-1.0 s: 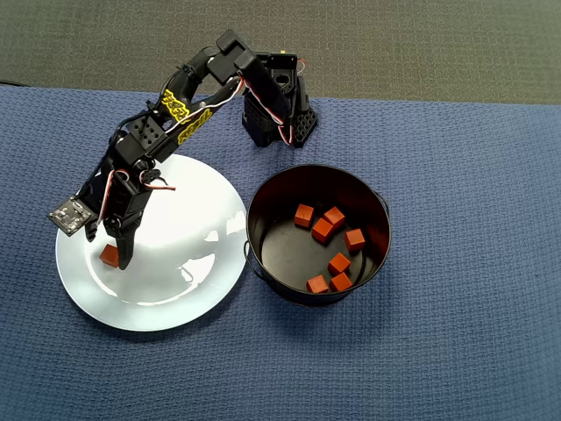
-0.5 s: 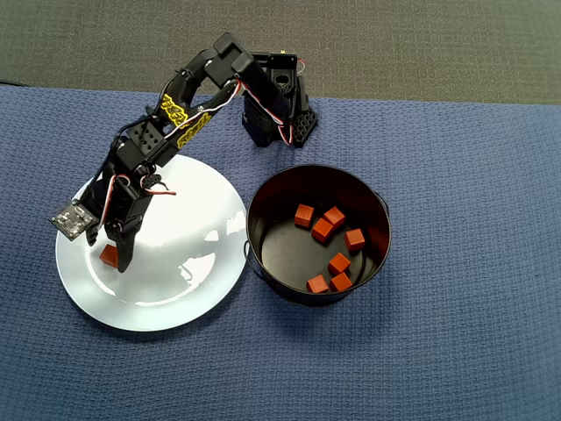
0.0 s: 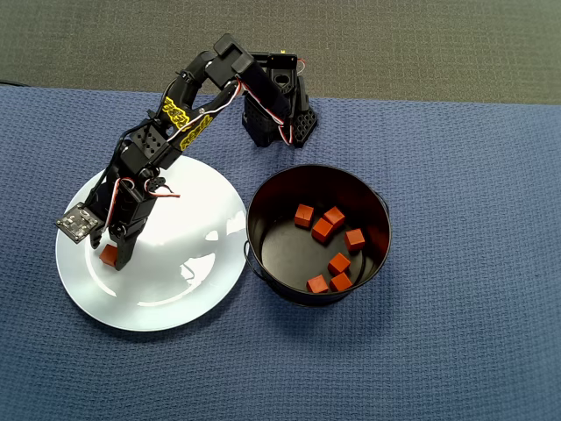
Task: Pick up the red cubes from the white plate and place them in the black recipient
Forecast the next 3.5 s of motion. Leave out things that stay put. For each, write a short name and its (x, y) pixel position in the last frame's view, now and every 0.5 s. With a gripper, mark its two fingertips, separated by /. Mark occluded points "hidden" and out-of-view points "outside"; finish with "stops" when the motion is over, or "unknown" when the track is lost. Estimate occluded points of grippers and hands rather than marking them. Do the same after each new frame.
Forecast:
red cube: (110, 255) (104, 252) (124, 232) (276, 199) (302, 272) (302, 275) stops
gripper: (94, 254)/(108, 265) (97, 256)/(99, 258) (116, 235)/(117, 238) (274, 200)/(274, 202) (282, 188)/(283, 207) (258, 138)/(257, 138) (242, 176)/(242, 176) (250, 184)/(250, 184)

